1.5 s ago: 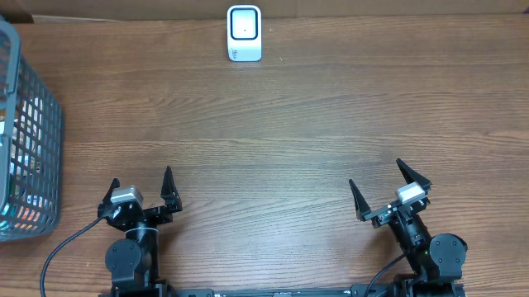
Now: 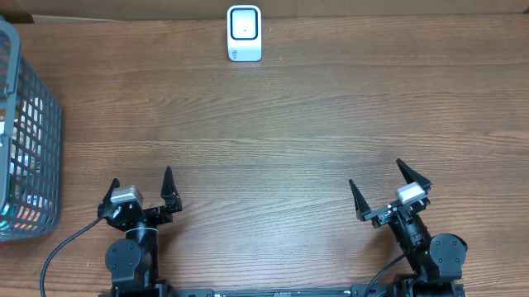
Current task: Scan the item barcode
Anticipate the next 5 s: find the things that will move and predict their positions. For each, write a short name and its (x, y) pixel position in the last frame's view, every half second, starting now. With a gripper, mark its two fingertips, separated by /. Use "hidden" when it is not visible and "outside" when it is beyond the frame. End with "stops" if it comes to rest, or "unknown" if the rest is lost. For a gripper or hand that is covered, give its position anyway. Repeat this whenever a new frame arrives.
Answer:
robot's left gripper: (120, 180)/(163, 171) (120, 180)/(163, 171) (120, 180)/(163, 171) (121, 180)/(164, 171) (124, 178)/(167, 171) (108, 160)/(158, 155) (96, 102)/(149, 95) (56, 76)/(108, 58) outside outside outside

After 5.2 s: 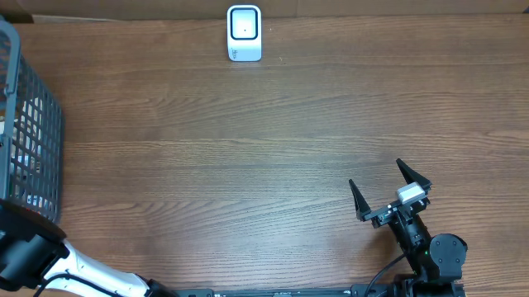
green-lidded jar: hidden hidden hidden hidden hidden hidden (201, 91) (214, 135) (212, 139) stops
robot's left gripper: outside outside/(15, 169) (2, 203)/(22, 180) outside/(11, 175) outside (65, 24)/(95, 12) (194, 104)/(218, 102) (203, 142)/(223, 141) (194, 146)/(231, 143) (130, 76)/(176, 64) outside

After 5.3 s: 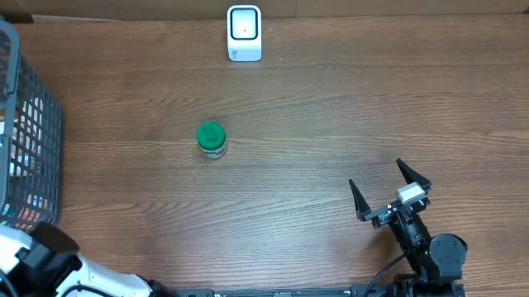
beige and brown food pouch: (18, 139) (18, 139) (18, 139) (18, 139) (18, 139) (18, 139) (18, 139) (16, 140) (14, 146) hidden (63, 85)
robot's left gripper: outside outside outside outside outside/(3, 113) outside/(32, 118) (20, 139)/(22, 138) (3, 159)/(42, 138) (19, 170)/(21, 168) outside (45, 46)/(48, 45)

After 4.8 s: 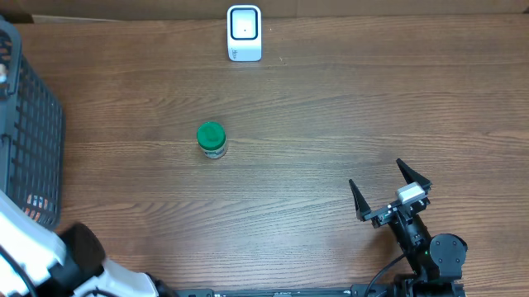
beige and brown food pouch: (1, 74) (157, 101) (173, 135) stops
robot's left gripper: outside (153, 109)/(156, 109) (171, 141)/(179, 139) (161, 133)/(183, 127) (138, 78)/(167, 72) (36, 56)/(86, 37) outside outside outside outside outside

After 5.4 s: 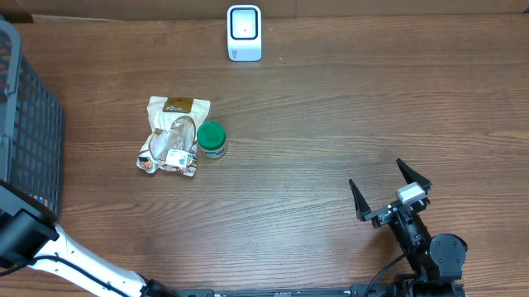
robot's left gripper: outside outside outside outside outside outside/(16, 181) (3, 198)/(3, 198) outside outside outside/(2, 139) outside/(27, 153)

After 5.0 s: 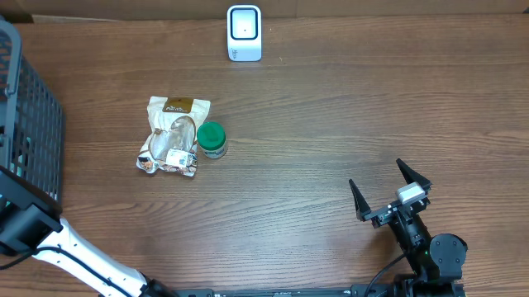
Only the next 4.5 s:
teal packet: (15, 158) (15, 158) (10, 147) (2, 132) hidden (84, 44) (163, 88) (194, 124) (222, 132) (250, 140)
robot's left gripper: outside/(27, 153) (10, 167)/(19, 164) (13, 167)/(15, 166) outside outside (99, 55)/(100, 55) (165, 98)/(166, 98) (186, 127)/(187, 127) (235, 111)/(237, 111) (242, 131)/(271, 139)

